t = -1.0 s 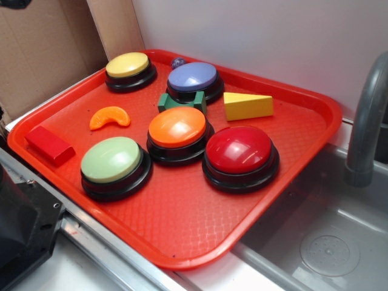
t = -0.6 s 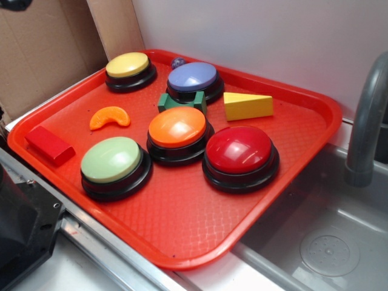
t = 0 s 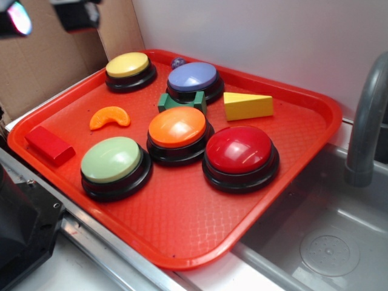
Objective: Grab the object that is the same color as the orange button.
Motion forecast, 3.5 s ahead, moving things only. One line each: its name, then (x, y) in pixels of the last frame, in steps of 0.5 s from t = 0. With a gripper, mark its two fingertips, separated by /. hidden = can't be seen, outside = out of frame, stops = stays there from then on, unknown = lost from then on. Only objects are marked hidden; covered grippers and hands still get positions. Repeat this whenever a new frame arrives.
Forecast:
orange toy fruit slice: (110, 117) (110, 117) (110, 117) (110, 117) (110, 117) (113, 115) (108, 110) (102, 86)
robot's right gripper: (25, 39)/(80, 33) (77, 77)/(125, 61) (95, 112)/(129, 93) (105, 128)/(135, 107) (110, 131)/(137, 111) (114, 128)/(131, 115) (109, 127)/(127, 115) (97, 100)/(119, 91)

